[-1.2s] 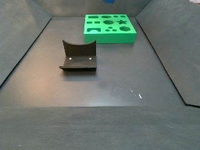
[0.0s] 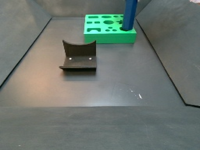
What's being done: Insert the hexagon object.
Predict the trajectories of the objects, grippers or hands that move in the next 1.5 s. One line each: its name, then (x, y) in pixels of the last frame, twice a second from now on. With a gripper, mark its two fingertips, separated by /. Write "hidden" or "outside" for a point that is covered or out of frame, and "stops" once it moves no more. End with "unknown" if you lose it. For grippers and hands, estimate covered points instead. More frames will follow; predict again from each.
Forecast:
blue hexagonal peg: (130, 13) (127, 13) (125, 13) (122, 18)
robot gripper: (125, 0)/(138, 2) (122, 1)/(135, 3) (119, 7)/(132, 9) (116, 12)/(129, 14)

